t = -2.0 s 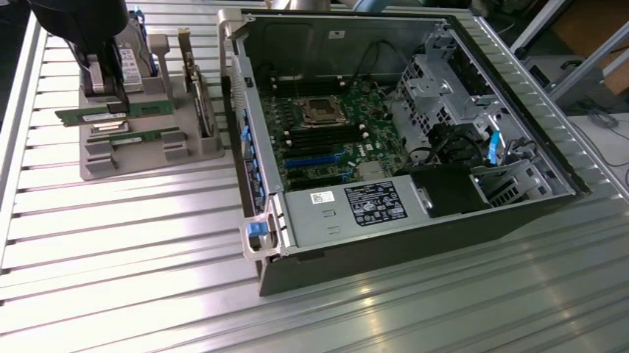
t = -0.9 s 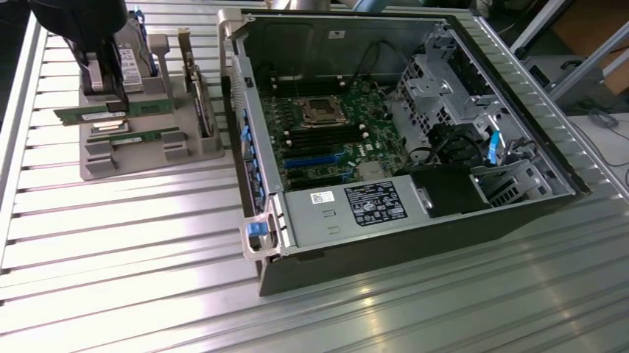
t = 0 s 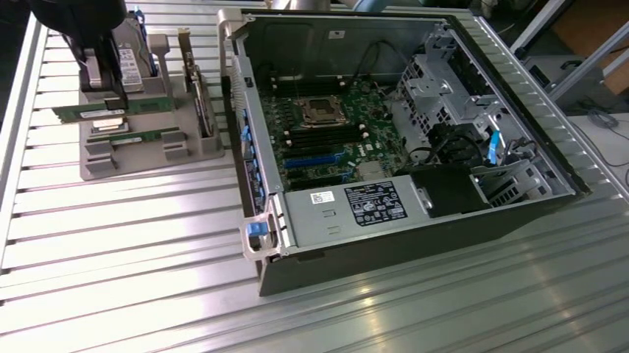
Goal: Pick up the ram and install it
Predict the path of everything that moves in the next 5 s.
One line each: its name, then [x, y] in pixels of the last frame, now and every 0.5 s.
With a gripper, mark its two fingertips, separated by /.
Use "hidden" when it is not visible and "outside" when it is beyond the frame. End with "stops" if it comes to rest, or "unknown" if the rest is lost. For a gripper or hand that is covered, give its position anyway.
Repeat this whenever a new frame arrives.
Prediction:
green RAM stick: [113, 110] [113, 109] [112, 107] [112, 106] [111, 104] [110, 103] [109, 101] [108, 99] [107, 98] stops
black robot gripper: [115, 108]/[114, 103] [114, 107]/[113, 102] [114, 106]/[113, 101] [113, 105]/[112, 100] [112, 103]/[111, 98] [111, 101]/[110, 96] [110, 99]/[109, 94] [110, 97]/[109, 92] [109, 96]/[108, 91] stops

